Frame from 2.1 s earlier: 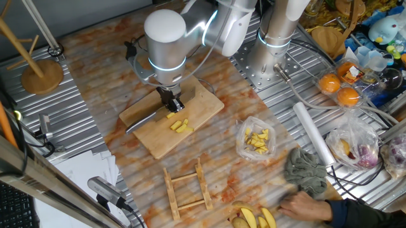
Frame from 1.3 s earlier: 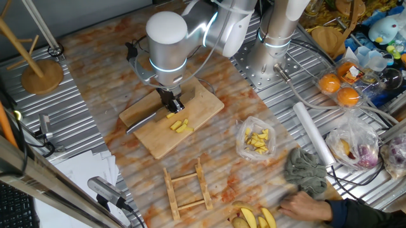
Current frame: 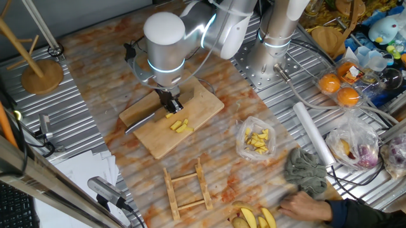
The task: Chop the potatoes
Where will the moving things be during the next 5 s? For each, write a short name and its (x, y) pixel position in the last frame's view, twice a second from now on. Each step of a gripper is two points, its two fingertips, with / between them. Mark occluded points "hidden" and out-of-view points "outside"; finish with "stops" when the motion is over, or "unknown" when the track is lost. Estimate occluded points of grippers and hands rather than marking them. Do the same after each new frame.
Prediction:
steel kitchen knife: (160, 111) (160, 106) (159, 111) (158, 110) (156, 106) (155, 105) (155, 108) (154, 109) (152, 107) stops
gripper: (170, 112)/(170, 112) (170, 108)/(169, 108) (166, 112)/(166, 112) (167, 110)/(167, 110) (164, 107)/(164, 107) (163, 108)/(163, 108) (163, 108)/(163, 108) (162, 112)/(162, 112) (161, 112)/(161, 112) (160, 107)/(160, 107) (159, 107)/(159, 107)

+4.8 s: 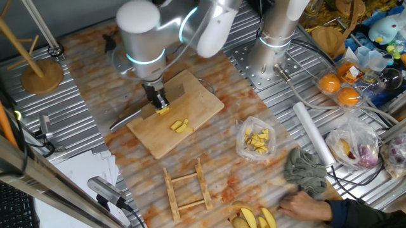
thin yellow potato slice: (164, 112) (164, 112) (164, 112) (164, 113) (164, 113) (164, 112) (164, 113) (167, 116) (172, 121) stops

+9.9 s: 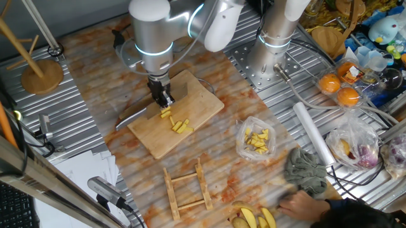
yellow potato slice: (166, 115) (168, 116) (169, 117) (169, 117) (169, 117) (169, 117) (175, 118) (180, 119) stops

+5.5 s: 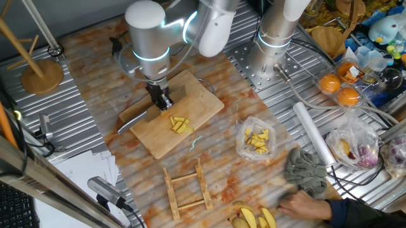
gripper: (162, 111)/(162, 111) (163, 110)/(163, 110) (165, 102)/(165, 102) (163, 108)/(162, 108) (164, 107)/(164, 107) (162, 111)/(162, 111) (165, 108)/(164, 108) (167, 109)/(167, 109) (167, 116)/(167, 116) (167, 115)/(167, 115) (167, 108)/(167, 108)

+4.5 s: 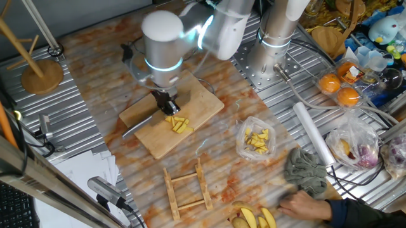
steel kitchen knife: (157, 113) (158, 105) (160, 111) (160, 115) (160, 115) (158, 110) (157, 107) (160, 106) (165, 111) (170, 123) (172, 127)
gripper: (167, 115)/(167, 115) (167, 108)/(167, 108) (169, 113)/(169, 113) (170, 117)/(170, 116) (169, 117)/(169, 117) (168, 113)/(168, 113) (168, 107)/(168, 107) (170, 107)/(170, 107) (173, 114)/(173, 114) (179, 125)/(179, 125) (182, 128)/(182, 128)

